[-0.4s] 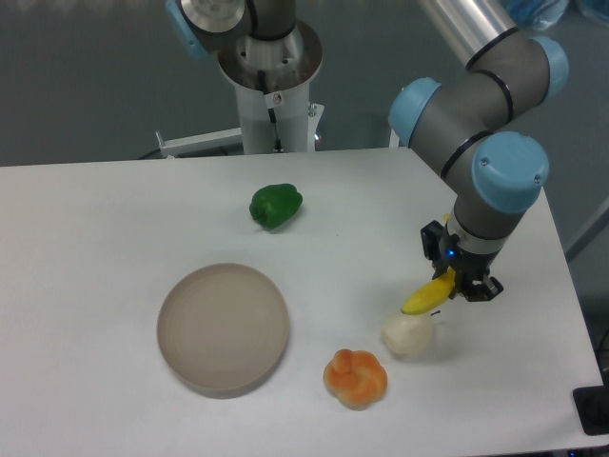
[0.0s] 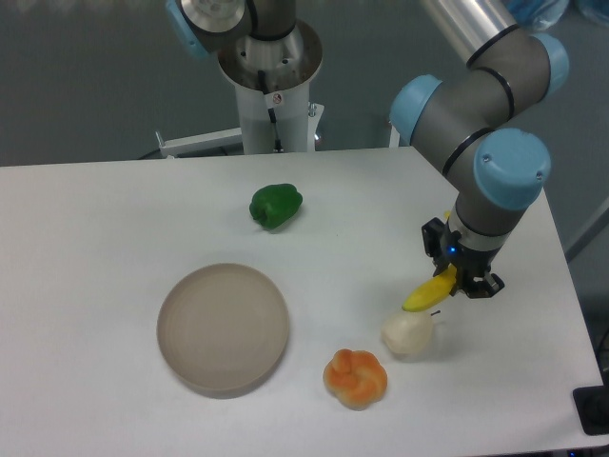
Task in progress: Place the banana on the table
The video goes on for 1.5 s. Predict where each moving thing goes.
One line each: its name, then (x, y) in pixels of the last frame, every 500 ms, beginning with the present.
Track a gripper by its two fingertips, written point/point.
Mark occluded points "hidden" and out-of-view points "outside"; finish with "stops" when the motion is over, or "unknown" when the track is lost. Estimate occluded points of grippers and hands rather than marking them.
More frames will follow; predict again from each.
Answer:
yellow banana: (443, 272) (424, 254) (368, 240) (345, 239)
gripper: (448, 284)/(447, 283) (425, 260)/(423, 258) (370, 245)/(367, 240) (338, 246)/(332, 230)

